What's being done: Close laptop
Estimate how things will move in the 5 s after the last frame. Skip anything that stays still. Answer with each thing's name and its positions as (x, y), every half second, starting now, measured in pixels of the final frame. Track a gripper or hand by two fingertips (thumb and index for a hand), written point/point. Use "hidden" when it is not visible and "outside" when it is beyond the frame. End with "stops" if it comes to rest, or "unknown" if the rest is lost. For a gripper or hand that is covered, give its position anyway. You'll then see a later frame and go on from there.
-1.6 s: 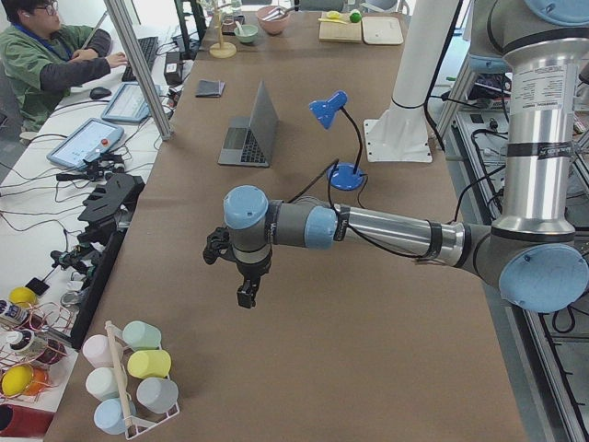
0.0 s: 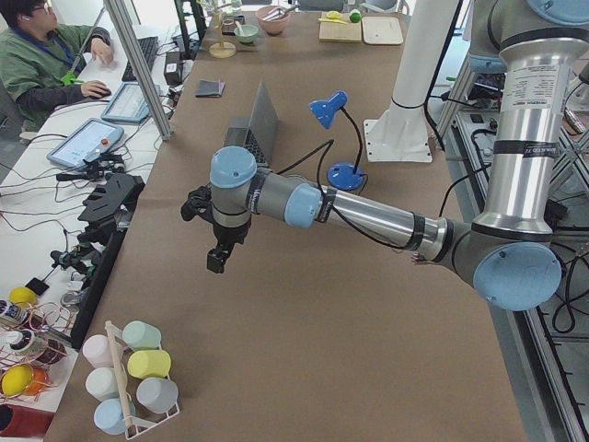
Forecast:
human hand on the right: (95, 58)/(105, 65) (118, 52)/(128, 55) (140, 47)/(150, 45) (140, 47)/(150, 45) (140, 47)/(150, 45) (140, 47)/(150, 45) (140, 47)/(150, 45) (140, 47)/(150, 45) (140, 47)/(150, 45) (138, 48)/(148, 46) (132, 52)/(141, 52)
robot's left gripper: (219, 269)/(237, 243) (200, 249)/(220, 225) (196, 226)/(217, 203) (217, 195)/(232, 173) (234, 166)/(241, 153) (256, 140)/(256, 140) (272, 125)/(272, 125) (275, 120)/(275, 120) (272, 121)/(272, 121) (270, 124)/(270, 124) (268, 125)/(268, 125)
robot's right gripper: (289, 3)/outside outside outside (282, 5)/outside (283, 24)/(283, 23) (290, 45)/(290, 45) (298, 59)/(298, 59) (297, 73)/(297, 73) (294, 78)/(294, 78) (281, 86)/(281, 86) (269, 88)/(269, 88)

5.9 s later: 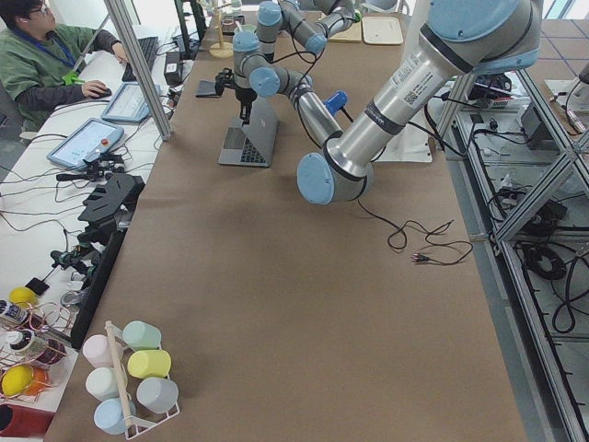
human hand on the left: (102, 87)/(110, 91) (102, 88)/(110, 92) (101, 88)/(110, 92) (102, 88)/(110, 92) (103, 88)/(111, 92) (103, 88)/(111, 92) (103, 88)/(111, 92) (103, 88)/(111, 92) (102, 88)/(111, 92) (92, 81)/(99, 85) (78, 72)/(85, 77)
human hand on the right: (120, 60)/(126, 63) (93, 64)/(100, 69) (74, 66)/(81, 73) (74, 66)/(81, 73) (74, 66)/(81, 73) (74, 66)/(81, 73) (74, 66)/(81, 73) (74, 66)/(81, 73) (74, 66)/(81, 73) (71, 62)/(78, 68) (69, 57)/(75, 61)
robot's left gripper: (247, 124)/(247, 124) (238, 127)/(238, 127) (231, 133)/(231, 133) (224, 141)/(224, 141) (221, 154)/(221, 154) (224, 159)/(224, 159) (225, 157)/(225, 157) (225, 141)/(225, 140) (229, 133)/(234, 122) (218, 172)/(233, 153) (237, 260)/(252, 233)
robot's right gripper: (259, 91)/(259, 91) (252, 94)/(252, 94) (244, 99)/(244, 99) (237, 105)/(237, 105) (235, 111)/(235, 111) (236, 114)/(236, 114) (235, 114)/(235, 114) (230, 99)/(230, 99) (248, 55)/(252, 49) (282, 18)/(282, 9) (307, 0)/outside

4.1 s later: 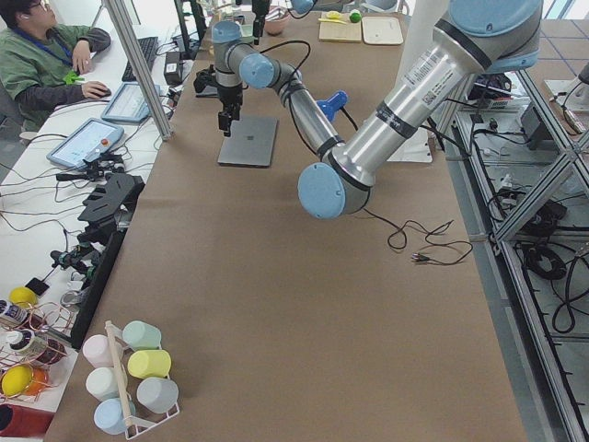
human hand on the left: (102, 88)/(110, 92) (89, 79)/(96, 84) (75, 70)/(82, 75) (66, 62)/(75, 68) (62, 61)/(70, 66) (58, 62)/(65, 67) (53, 63)/(61, 68) (47, 64)/(56, 70) (42, 65)/(51, 72) (33, 61)/(43, 67) (28, 59)/(39, 64)
human hand on the right: (74, 66)/(81, 73) (71, 61)/(78, 66) (68, 56)/(74, 60) (65, 40)/(64, 45) (56, 26)/(48, 26) (45, 18)/(34, 9) (47, 17)/(35, 10) (49, 16)/(37, 10) (52, 16)/(38, 10) (53, 19)/(46, 11) (53, 20)/(51, 11)
robot's left gripper: (228, 136)/(236, 122) (218, 188)/(234, 168) (243, 276)/(256, 247) (255, 304)/(267, 272) (255, 305)/(267, 273) (254, 302)/(266, 271) (254, 303)/(266, 272) (255, 303)/(267, 272) stops
robot's right gripper: (256, 46)/(259, 39) (288, 11)/(287, 2) (311, 1)/outside (316, 4)/outside stops

